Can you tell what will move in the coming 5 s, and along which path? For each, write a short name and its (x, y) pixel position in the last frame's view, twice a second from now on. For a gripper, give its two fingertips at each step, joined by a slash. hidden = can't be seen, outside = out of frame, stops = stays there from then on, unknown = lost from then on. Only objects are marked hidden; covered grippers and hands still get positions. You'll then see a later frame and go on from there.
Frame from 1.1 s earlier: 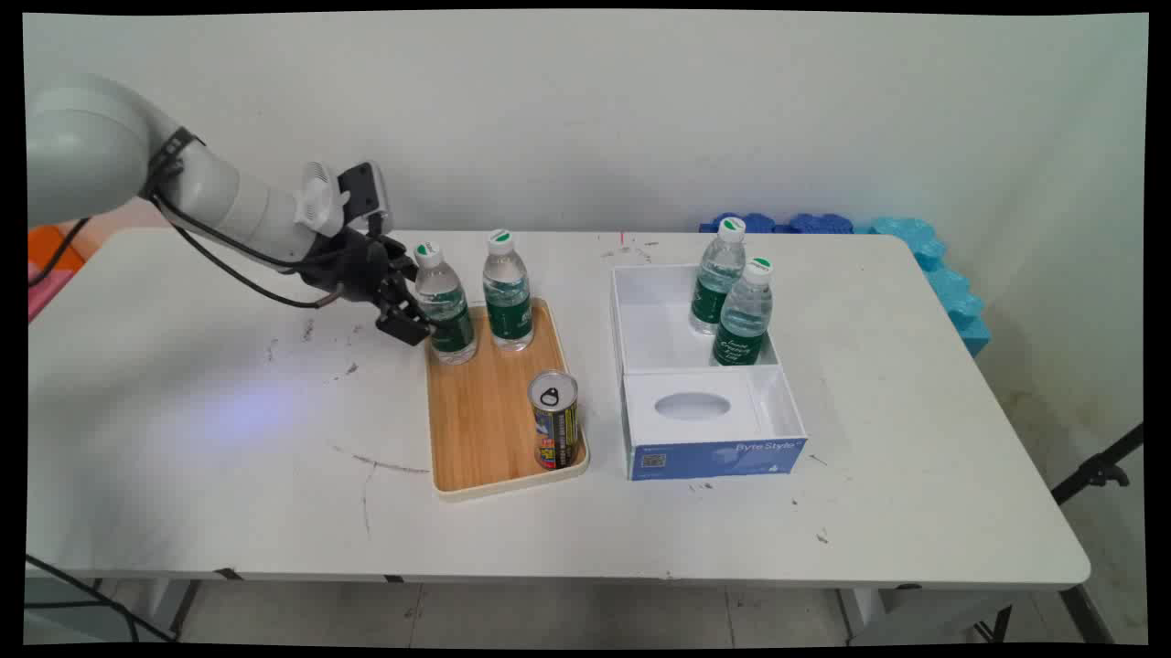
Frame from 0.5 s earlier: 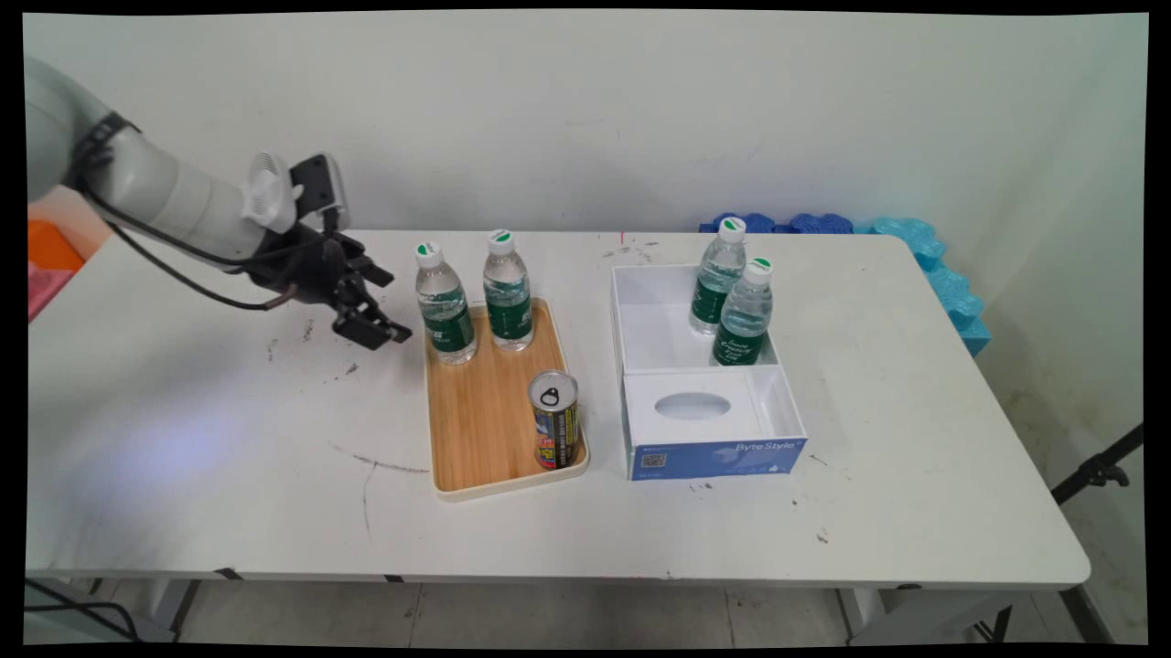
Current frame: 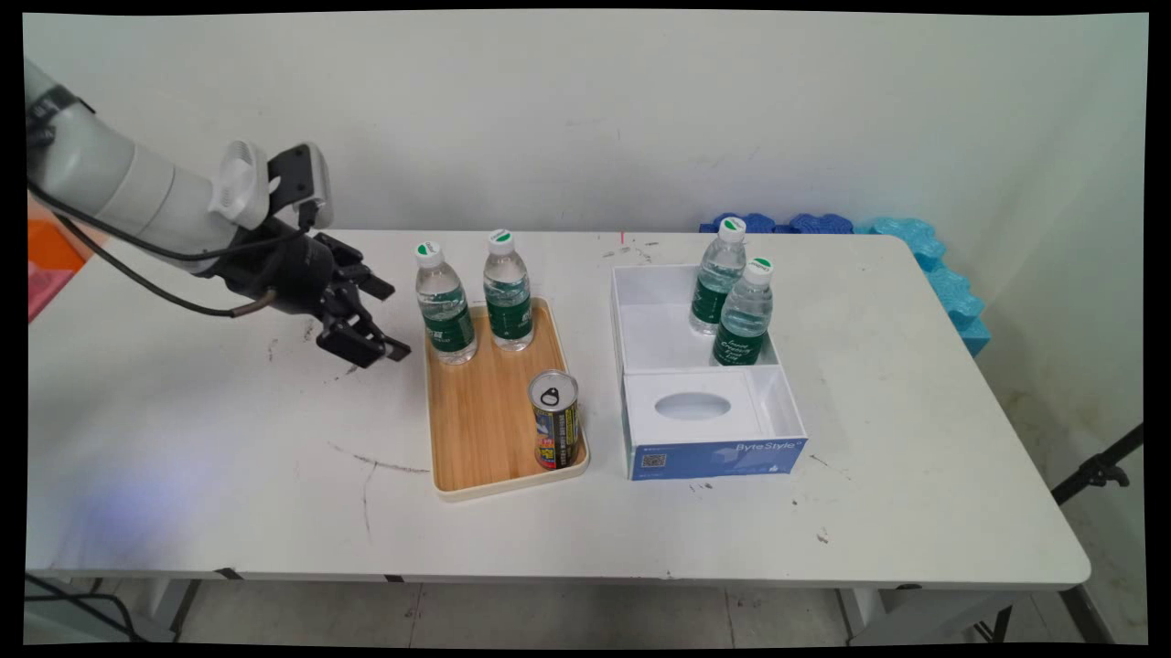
clear water bottle with green label: (743, 318) (743, 318) (743, 318) (743, 318) (743, 318) (743, 318) (744, 316) (750, 307) (720, 288) (660, 258) (583, 273)
gripper: (406, 351)/(392, 291) (497, 329)/(476, 269) (590, 312)/(562, 251) (678, 322)/(645, 261) (724, 331)/(692, 275) (750, 332)/(720, 283) (769, 329)/(742, 286) (770, 315)/(745, 275) (738, 292)/(714, 253) (678, 260)/(653, 220) (599, 275)/(576, 232)

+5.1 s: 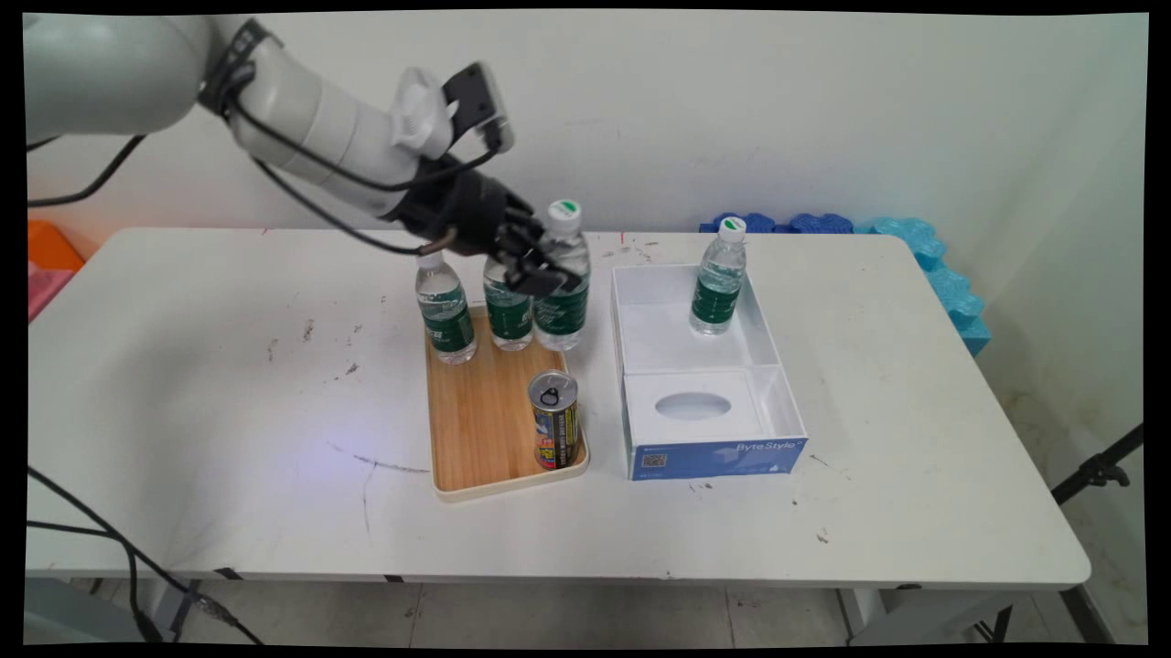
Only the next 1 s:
clear water bottle with green label: (562, 280) (520, 314) (510, 342)
gripper: (576, 281)/(554, 238) (535, 319)/(514, 277) (523, 346)/(504, 304)

